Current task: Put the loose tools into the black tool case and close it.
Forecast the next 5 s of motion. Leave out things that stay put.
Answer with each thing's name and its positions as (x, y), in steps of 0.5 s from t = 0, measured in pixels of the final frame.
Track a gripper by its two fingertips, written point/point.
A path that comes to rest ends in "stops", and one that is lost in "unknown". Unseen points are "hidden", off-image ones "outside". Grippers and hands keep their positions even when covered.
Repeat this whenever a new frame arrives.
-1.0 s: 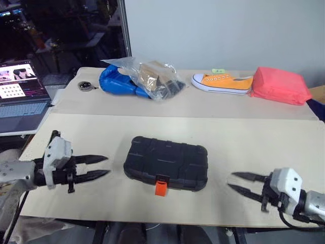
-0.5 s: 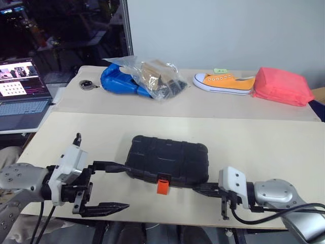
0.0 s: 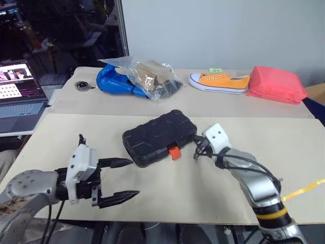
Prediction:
left gripper: (134, 162)/(140, 192) (148, 149)/(156, 169) stops
right gripper: (190, 135)/(190, 137) (196, 146)/(184, 157) (181, 146)/(172, 157) (179, 144)/(170, 154) (178, 144)/(169, 154) (174, 149)/(170, 154) (173, 151)/(171, 153) (173, 146)/(172, 148) (173, 145)/(172, 146) (168, 140)/(167, 142) (168, 142)/(167, 143)

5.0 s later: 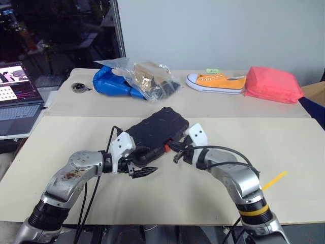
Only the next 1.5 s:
left gripper: (150, 148)/(158, 168) (150, 148)/(157, 167) (144, 147)/(153, 167) (118, 158)/(128, 178)
right gripper: (168, 142)/(167, 143) (168, 142)/(166, 143) (186, 146)/(182, 152) (234, 159)/(221, 180)

